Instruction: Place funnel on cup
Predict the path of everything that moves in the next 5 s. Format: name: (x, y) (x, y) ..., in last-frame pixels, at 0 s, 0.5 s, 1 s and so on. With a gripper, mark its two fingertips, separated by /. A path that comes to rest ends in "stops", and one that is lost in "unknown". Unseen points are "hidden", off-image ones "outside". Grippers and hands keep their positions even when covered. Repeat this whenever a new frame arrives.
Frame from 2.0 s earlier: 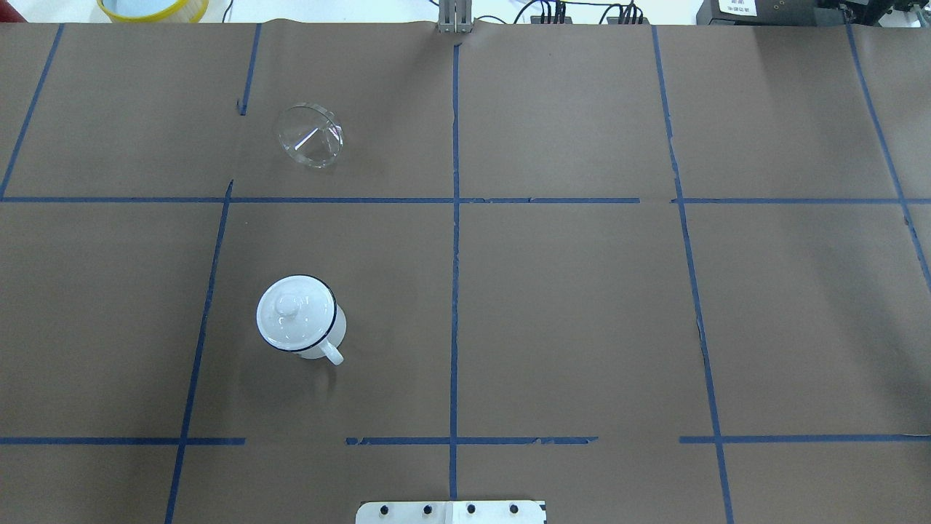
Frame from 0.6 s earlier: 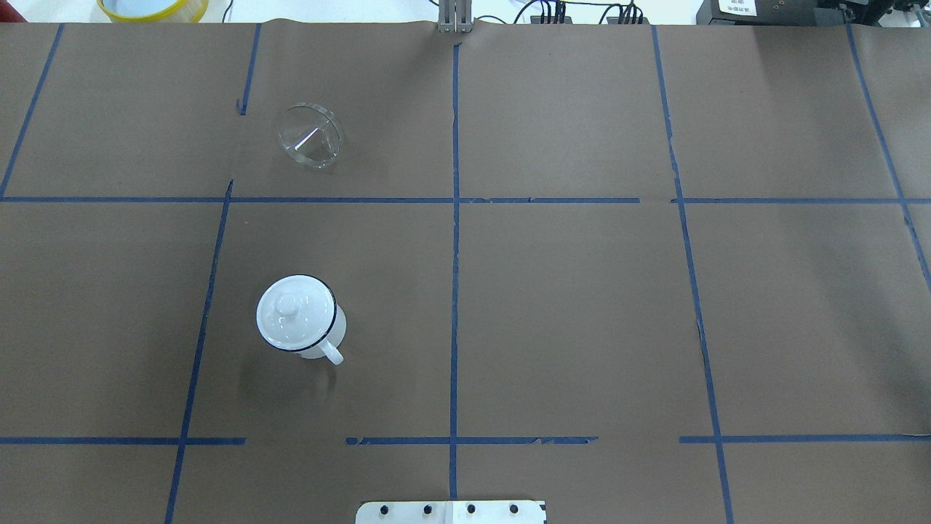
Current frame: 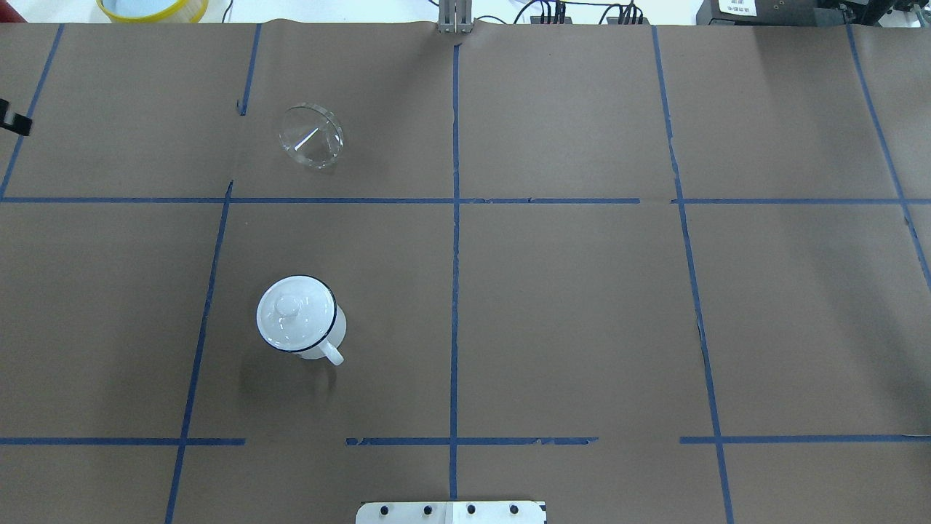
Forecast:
white round lid with knob: (295, 311) (295, 311) (295, 311) (295, 311) (295, 311) (295, 311) (297, 312) (266, 318) (218, 325) (176, 333) (211, 351)
robot's left gripper: outside/(29, 131) (159, 186)/(217, 180) (239, 251)/(301, 240) (263, 287)/(322, 274) (264, 300)/(323, 288) (264, 308)/(320, 297) (270, 312)/(316, 303) (270, 313)/(295, 308) (207, 304)/(236, 302) (151, 331)/(178, 331) (194, 352)/(217, 351)

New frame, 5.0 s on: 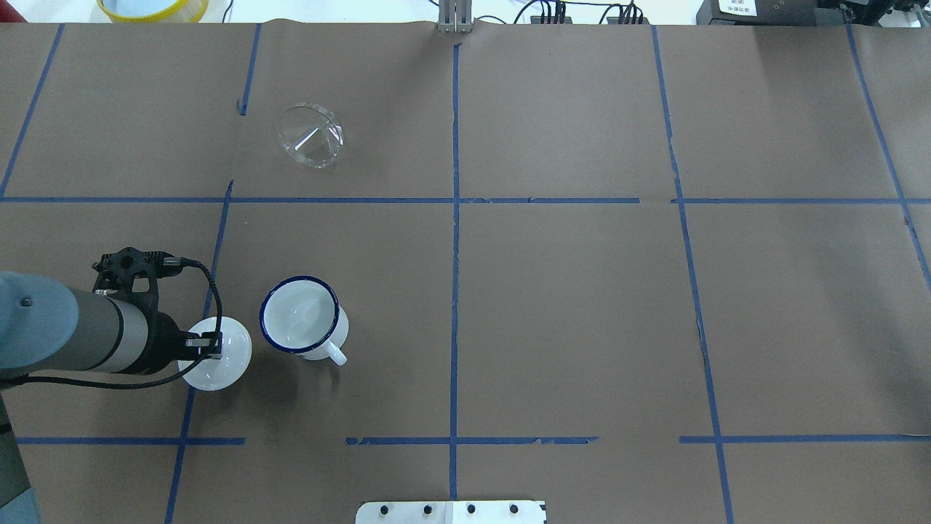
clear glass funnel: (311, 135) (311, 135) (311, 135) (311, 135) (311, 135) (311, 135) (311, 135) (311, 135) (310, 131) (312, 105) (286, 122)
robot's left gripper: (195, 353)/(218, 351) (205, 355)/(226, 354) (191, 354)/(236, 351) (165, 312)/(223, 305) (202, 226)/(249, 193) (276, 166)/(301, 118) (302, 137)/(316, 87) (309, 123)/(319, 77) (314, 104)/(318, 92) (323, 65)/(324, 63) (321, 73)/(323, 71)

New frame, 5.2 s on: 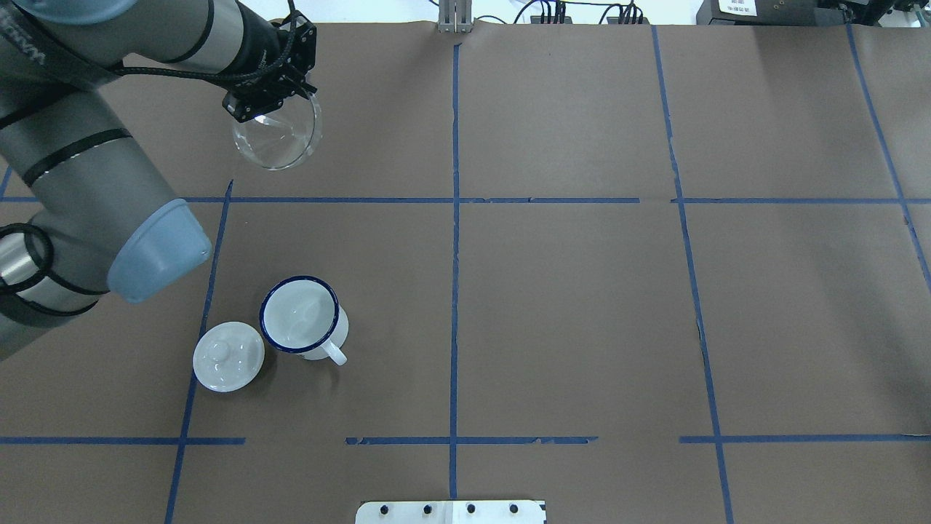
clear glass funnel: (276, 128) (225, 221) (263, 270) (288, 298) (297, 310) stops
robot's left gripper: (304, 95)/(306, 93) (268, 192)/(271, 190) (302, 256)/(304, 255) (325, 279)/(327, 277) (324, 293)/(327, 292) (325, 295)/(327, 294) (327, 294)/(329, 293) (322, 297)/(337, 290) (286, 286)/(338, 268) (149, 210)/(221, 204) outside

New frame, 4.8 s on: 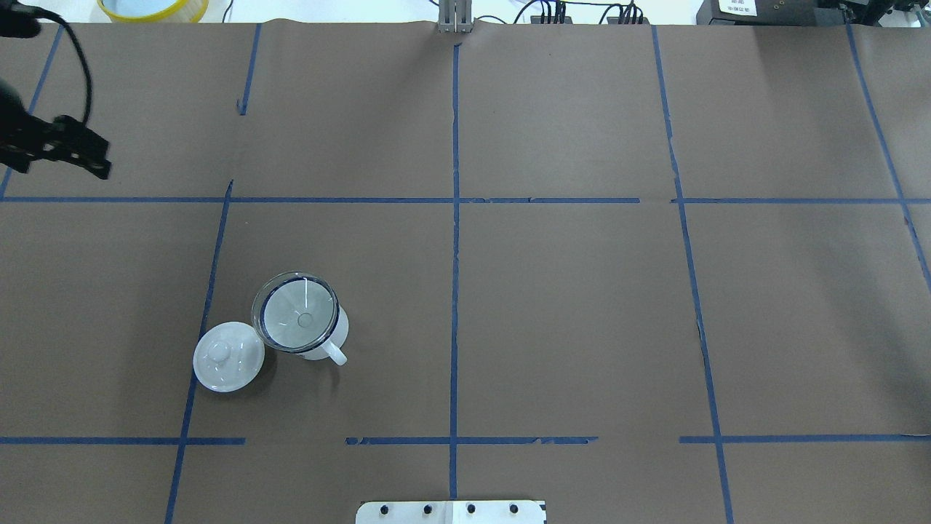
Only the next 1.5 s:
robot's left gripper: (27, 168)/(101, 175) outside outside outside

